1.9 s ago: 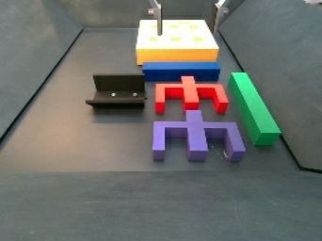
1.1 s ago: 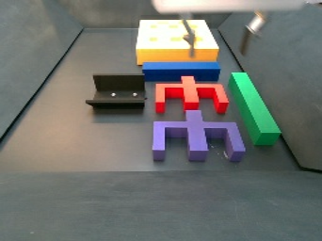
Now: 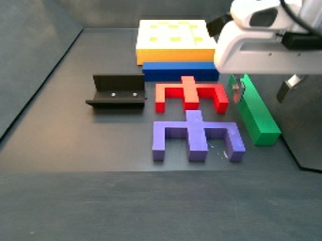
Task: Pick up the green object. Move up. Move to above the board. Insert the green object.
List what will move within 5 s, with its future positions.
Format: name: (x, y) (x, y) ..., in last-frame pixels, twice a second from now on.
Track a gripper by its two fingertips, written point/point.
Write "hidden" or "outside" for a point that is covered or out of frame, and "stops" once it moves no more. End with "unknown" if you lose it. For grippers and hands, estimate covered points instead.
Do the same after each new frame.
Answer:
green rectangular bar: (253, 107) (253, 107) (253, 107) (253, 107) (252, 107) (249, 107) (244, 107) (241, 106) hidden hidden hidden
gripper: (237, 99)/(277, 100) (231, 110)/(270, 110) (230, 111)/(268, 110) (230, 112)/(268, 110) (241, 111)/(258, 110) (239, 112)/(255, 111) (234, 112)/(251, 112) (228, 105)/(245, 105) (242, 69)/(262, 69) outside outside

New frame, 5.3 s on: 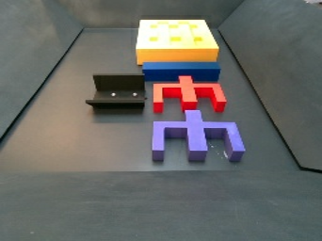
green rectangular bar: hidden hidden hidden hidden (192, 3) (187, 14) (185, 24) (186, 28) (187, 28) stops
gripper: outside outside outside outside (183, 0)/outside (180, 17)/(192, 17) (177, 29)/(189, 29) (179, 30)/(191, 30) (181, 31)/(193, 30) (180, 32)/(192, 31) (180, 33)/(191, 33)

